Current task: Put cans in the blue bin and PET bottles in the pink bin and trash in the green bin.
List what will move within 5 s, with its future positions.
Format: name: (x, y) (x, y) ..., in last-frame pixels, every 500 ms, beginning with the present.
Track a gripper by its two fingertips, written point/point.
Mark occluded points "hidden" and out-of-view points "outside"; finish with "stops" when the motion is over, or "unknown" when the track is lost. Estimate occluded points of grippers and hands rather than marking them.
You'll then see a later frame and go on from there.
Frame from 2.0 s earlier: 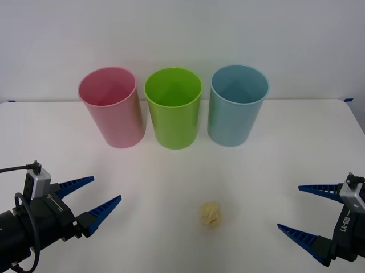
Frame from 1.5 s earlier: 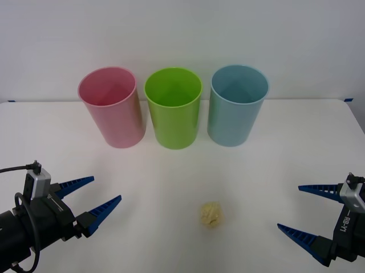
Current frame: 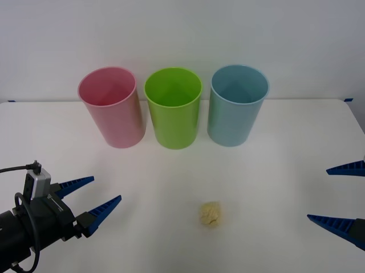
robot's right gripper: (313, 216)/(330, 175) (298, 214)/(312, 174) (279, 213)/(292, 177) (259, 216)/(271, 183) (240, 221)/(251, 188) (221, 224)/(233, 192) (212, 229)/(224, 196) (205, 231)/(218, 199) (204, 232)/(217, 200) (199, 230)/(212, 199) (200, 229)/(211, 202)

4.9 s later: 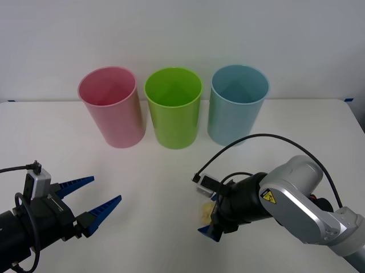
crumpled yellow paper ball: (210, 214) (210, 215) (220, 207) (235, 193) (251, 162) (247, 113) (221, 73) (194, 62) (176, 62) (175, 69) (174, 76)
robot's right gripper: (199, 230)/(212, 201) (203, 218)/(205, 212) (201, 217)/(202, 215) (212, 203)/(214, 200) (247, 163)/(248, 160) (235, 116)/(237, 113) (211, 70)/(213, 68) (182, 61)/(185, 60) (166, 60)/(168, 58) (168, 70)/(170, 68) (168, 75)/(170, 74)

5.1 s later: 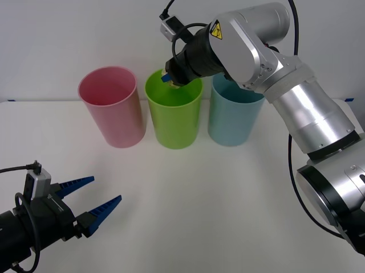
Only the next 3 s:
robot's right gripper: (168, 75)/(170, 74) (163, 76)/(172, 69) (154, 83)/(179, 62) (154, 60)/(182, 40) (192, 57)/(219, 32) (225, 118)/(250, 88) (241, 175)/(263, 141)

